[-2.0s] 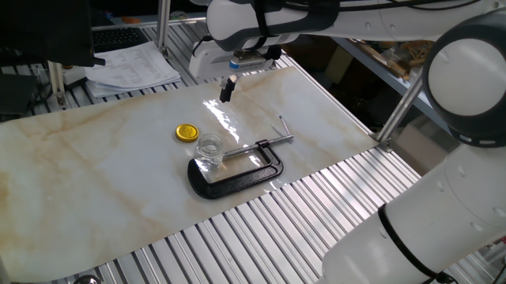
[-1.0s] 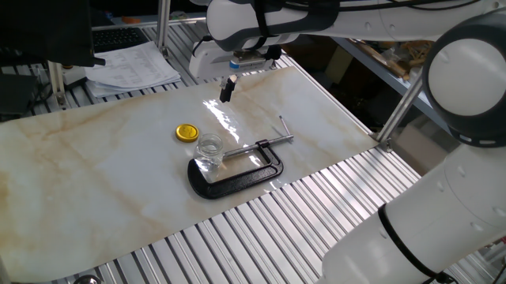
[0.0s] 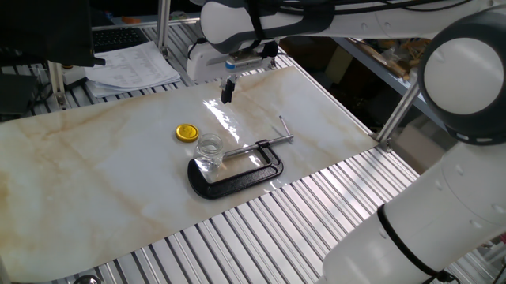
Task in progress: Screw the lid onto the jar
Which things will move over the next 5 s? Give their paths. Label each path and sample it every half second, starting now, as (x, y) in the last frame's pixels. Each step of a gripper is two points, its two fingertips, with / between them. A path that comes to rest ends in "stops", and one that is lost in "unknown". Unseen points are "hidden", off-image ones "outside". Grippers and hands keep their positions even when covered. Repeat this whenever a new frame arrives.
gripper: (226, 101)/(226, 101) (225, 103)/(225, 103) (223, 101)/(223, 101) (218, 105)/(218, 105) (215, 110)/(215, 110) (216, 110)/(216, 110) (215, 110)/(215, 110) (213, 109)/(213, 109) (202, 100)/(202, 100) (192, 103)/(192, 103) (193, 107)/(193, 107)

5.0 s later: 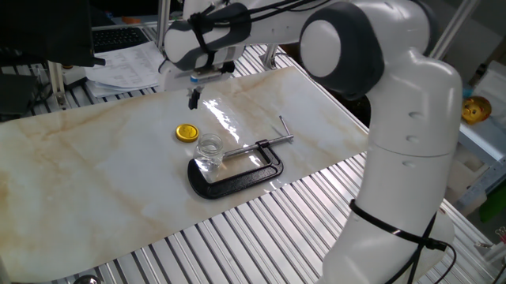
gripper: (193, 107)/(193, 107) (190, 113)/(190, 113) (189, 115)/(189, 115) (188, 118)/(188, 118) (188, 118)/(188, 118) (188, 118)/(188, 118) (200, 115)/(176, 122) stops

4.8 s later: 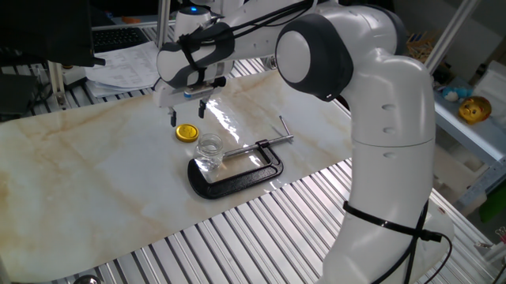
gripper: (199, 117)/(175, 125) (199, 118)/(175, 126) (200, 121)/(176, 128) (200, 124)/(177, 132) (200, 127)/(177, 135) stops

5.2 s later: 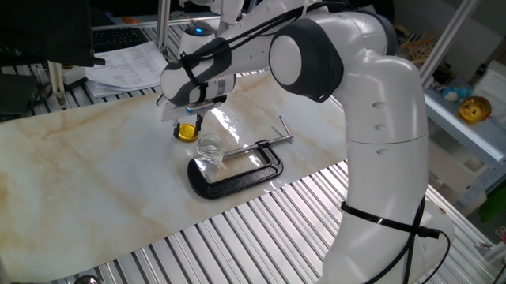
gold jar lid: (187, 133) (187, 133) (184, 125) (186, 117) (195, 116) (197, 121) (204, 125) (209, 133) (210, 135) (211, 138) (212, 140)
gripper: (198, 130)/(175, 137) (196, 130)/(177, 136) (193, 122)/(175, 127) (194, 114)/(176, 120) (203, 113)/(184, 119) (207, 119)/(187, 125) (213, 122)/(194, 128) (217, 128)/(198, 135) (220, 134)/(201, 141) stops

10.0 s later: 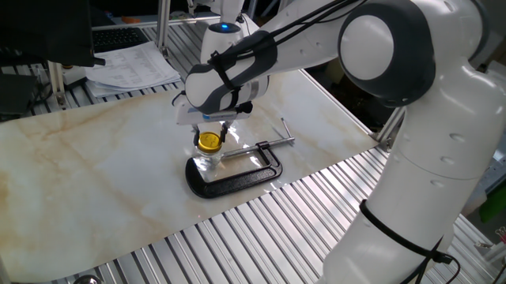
gripper: (220, 141)/(198, 144) (219, 142)/(197, 143) (219, 142)/(197, 142) (219, 142)/(197, 142) (219, 142)/(197, 141) (218, 141)/(196, 141) (216, 144)/(194, 144) (215, 142)/(192, 143) (213, 139)/(191, 140) (213, 139)/(191, 140) (216, 139)/(186, 140)

